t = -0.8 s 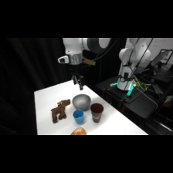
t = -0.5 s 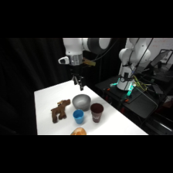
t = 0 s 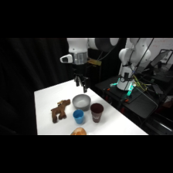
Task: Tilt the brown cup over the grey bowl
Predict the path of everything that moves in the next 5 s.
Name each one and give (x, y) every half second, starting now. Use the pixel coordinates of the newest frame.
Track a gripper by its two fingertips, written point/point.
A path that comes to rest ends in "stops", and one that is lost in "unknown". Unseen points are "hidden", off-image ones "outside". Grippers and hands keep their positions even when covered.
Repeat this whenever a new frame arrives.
brown cup: (97, 112) (97, 112) (97, 112) (97, 113) (96, 113) (91, 111) (89, 101) (85, 90) (79, 80) (71, 72) (73, 77)
gripper: (78, 86)/(85, 92) (89, 94)/(100, 101) (99, 103)/(111, 111) (99, 109)/(110, 116) (95, 109)/(101, 113) (95, 110)/(95, 110) (91, 96)/(91, 97) (85, 83)/(85, 83) (78, 73)/(78, 73) (69, 63)/(69, 62) (69, 65)/(69, 64)

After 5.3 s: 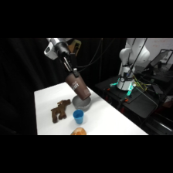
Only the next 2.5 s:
brown cup: (78, 86) (88, 100) (90, 102) (90, 108) (88, 113) (89, 113)
gripper: (78, 77)/(78, 77) (89, 95)/(90, 95) (92, 99)/(92, 99) (93, 108)/(93, 108) (90, 111)/(90, 112) (91, 112)/(91, 112)

